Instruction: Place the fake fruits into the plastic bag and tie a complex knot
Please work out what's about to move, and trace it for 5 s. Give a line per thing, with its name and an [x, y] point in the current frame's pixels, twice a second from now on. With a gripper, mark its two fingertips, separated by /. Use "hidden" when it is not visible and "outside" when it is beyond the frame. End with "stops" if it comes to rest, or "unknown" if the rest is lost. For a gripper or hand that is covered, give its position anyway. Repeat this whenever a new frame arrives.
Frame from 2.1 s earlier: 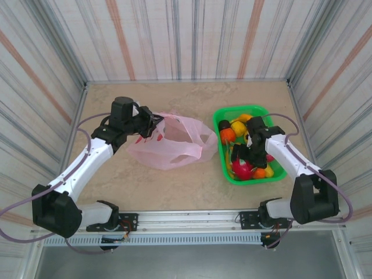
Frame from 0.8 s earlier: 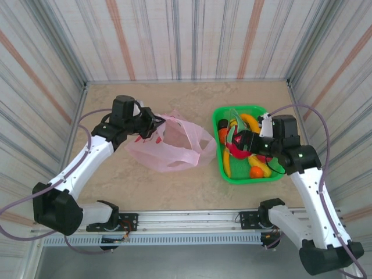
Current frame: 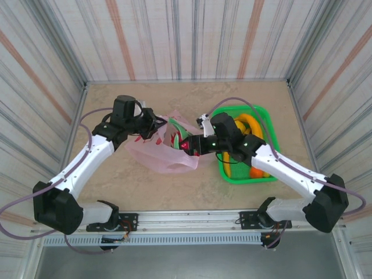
pink plastic bag: [169, 144] [166, 145] [166, 143] [166, 141] [165, 142] [164, 142] [163, 142] [162, 140] [161, 138] stops
red dragon fruit with green leaves: [185, 142] [186, 158] [181, 153] [178, 150] [176, 149] [173, 149] [170, 149] [170, 146] [170, 144] [170, 141] [167, 146]
robot's left gripper: [166, 122]/[166, 122] [166, 122]/[166, 122] [169, 124]/[169, 124] [174, 125]/[174, 125] [171, 128]/[171, 128] [167, 134]/[167, 134] [161, 138]/[161, 138] [158, 140]/[158, 140] [160, 132]/[160, 132] [163, 131]/[163, 131] [160, 132]/[160, 132]
robot's right gripper: [179, 146]/[194, 144] [181, 159]/[196, 157] [173, 152]/[190, 149] [168, 146]/[183, 144] [167, 146]/[183, 143] [165, 149]/[181, 146] [163, 152]/[180, 148] [163, 151]/[180, 147] [163, 142]/[179, 138] [160, 136]/[175, 134] [159, 145]/[175, 142]

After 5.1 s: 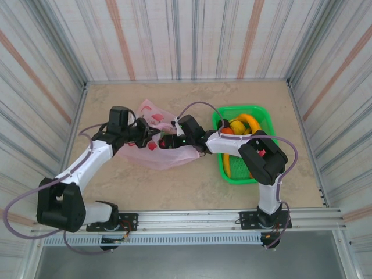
pink plastic bag: [160, 138] [160, 138] [160, 139] [161, 139] [160, 140] [158, 139] [157, 136] [157, 135] [156, 134] [164, 129] [174, 118]
red dragon fruit with green leaves: [167, 147] [169, 148] [170, 149] [172, 150] [174, 152] [174, 152] [174, 151] [175, 150] [176, 150] [177, 144] [181, 134]
robot's left gripper: [160, 132]/[160, 132] [163, 135]/[163, 135] [166, 134]/[166, 134] [162, 137]/[162, 137] [160, 145]/[160, 145] [159, 128]/[159, 128] [159, 122]/[159, 122] [161, 116]/[161, 116] [160, 115]/[160, 115] [156, 114]/[156, 114] [152, 112]/[152, 112]
robot's right gripper: [159, 145]/[175, 142] [158, 146]/[174, 143] [158, 147]/[173, 142] [159, 148]/[175, 143] [161, 137]/[177, 132] [168, 132]/[183, 127] [203, 124]/[219, 123] [195, 134]/[207, 133] [192, 131]/[201, 130] [194, 114]/[194, 114] [196, 106]/[196, 106]

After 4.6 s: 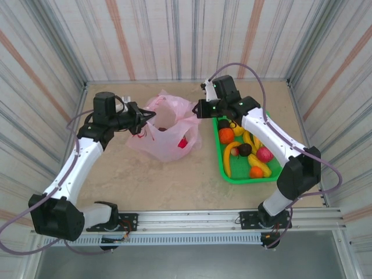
pink plastic bag: [167, 127] [174, 120] [177, 126] stops
dark brown round fruit: [245, 149] [245, 149] [245, 149] [245, 149] [245, 149] [245, 149] [245, 149] [245, 149] [242, 139] [197, 121] [172, 119]
robot's left gripper: [155, 114]/[155, 114] [152, 112]/[152, 112] [159, 114]/[159, 114] [162, 110]/[162, 110] [162, 111]/[162, 111] [162, 112]/[162, 112] [162, 112]/[162, 112] [162, 112]/[162, 112] [162, 114]/[162, 114] [163, 115]/[163, 115] [160, 115]/[160, 115]
robot's right gripper: [193, 110]/[193, 110] [197, 108]/[197, 108] [200, 111]/[204, 112] [215, 109]/[233, 112] [233, 139]/[250, 142] [236, 146]/[251, 148] [237, 148]/[252, 149] [237, 149]/[249, 150] [240, 137]/[252, 139] [202, 113]/[213, 113] [169, 119]/[179, 117]

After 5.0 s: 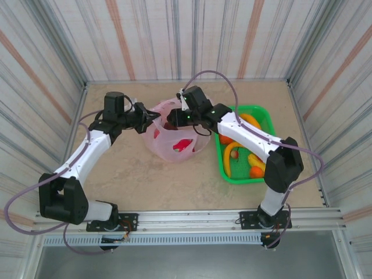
dark brown round fruit: [173, 119] [167, 122] [167, 122] [163, 132] stops
robot's left gripper: [160, 115]/[160, 115] [159, 116]/[159, 116] [159, 115]/[159, 115] [159, 116]/[159, 116] [159, 119]/[159, 119] [157, 120]/[157, 120] [154, 119]/[154, 119] stops
robot's right gripper: [168, 119]/[179, 118] [163, 123]/[175, 122] [162, 121]/[176, 120] [164, 121]/[179, 120] [168, 116]/[186, 115] [205, 115]/[224, 116] [230, 147]/[249, 151] [231, 152]/[245, 155] [230, 154]/[241, 156] [232, 154]/[240, 156] [234, 151]/[241, 152]

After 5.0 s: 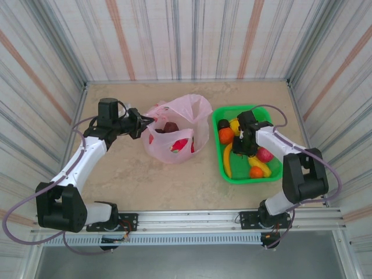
small peach-coloured fruit with stem: [237, 151] hidden hidden [171, 121] [165, 123] [163, 124] hidden hidden hidden hidden hidden
robot's right gripper: [234, 151]/[242, 152] [238, 140]/[245, 141] [219, 124]/[227, 124] [176, 121]/[184, 119] [163, 123]/[169, 122] [161, 125]/[172, 122] [162, 125]/[173, 123] [162, 120]/[173, 117] [199, 118]/[215, 116] [249, 143]/[270, 146] [253, 149]/[274, 152]

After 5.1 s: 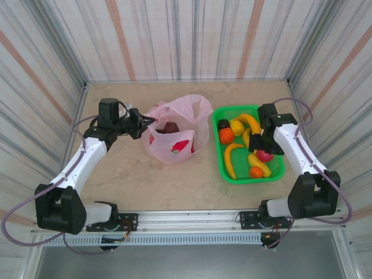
red apple: [265, 154] [266, 154] [265, 153] [264, 152] [240, 140] [207, 125] [188, 121] [174, 124] hidden hidden hidden
small orange tangerine: [256, 172] [257, 172] [253, 173] [247, 174] stops
robot's right gripper: [253, 150]/[273, 152] [255, 153]/[275, 154] [252, 155]/[270, 155] [255, 154]/[269, 154] [248, 138]/[263, 138] [206, 124]/[218, 121] [170, 125]/[180, 121] [165, 128]/[175, 125] [162, 127]/[175, 122] [162, 127]/[177, 122] [165, 122]/[180, 116]

